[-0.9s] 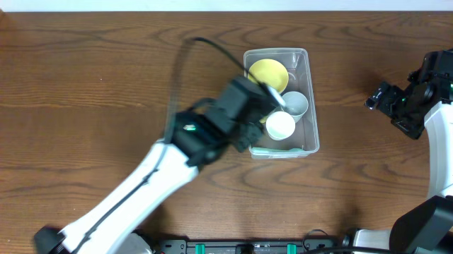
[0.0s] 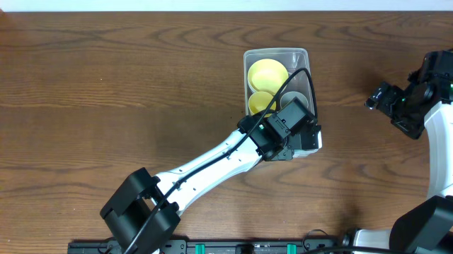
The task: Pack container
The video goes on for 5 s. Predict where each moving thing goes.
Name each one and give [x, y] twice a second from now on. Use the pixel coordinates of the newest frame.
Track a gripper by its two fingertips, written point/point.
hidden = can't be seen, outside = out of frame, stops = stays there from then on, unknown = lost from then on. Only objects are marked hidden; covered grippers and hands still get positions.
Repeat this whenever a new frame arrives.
robot's left gripper: [286, 135]/[286, 140] [251, 109]/[265, 143] [161, 111]/[203, 124] [153, 117]/[193, 135] [116, 107]/[160, 112] [120, 147]/[160, 150] [125, 163]/[162, 164] [129, 166]/[165, 165] stops
robot's right gripper: [365, 103]/[396, 125] [365, 103]/[396, 125] [365, 103]/[396, 125] [365, 103]/[396, 125] [365, 103]/[396, 125] [365, 103]/[396, 125] [365, 103]/[396, 125] [365, 103]/[396, 125] [365, 103]/[396, 125] [365, 103]/[396, 125] [358, 86]/[400, 97]

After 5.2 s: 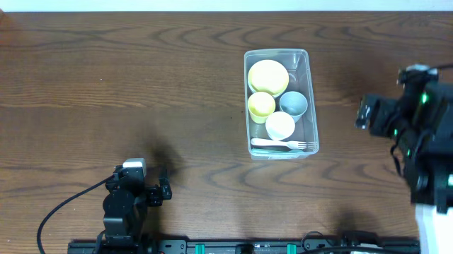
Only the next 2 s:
robot's right gripper: [357, 94]/[402, 100] [342, 140]/[383, 144] [333, 157]/[371, 159] [328, 161]/[365, 162] [328, 161]/[365, 162]

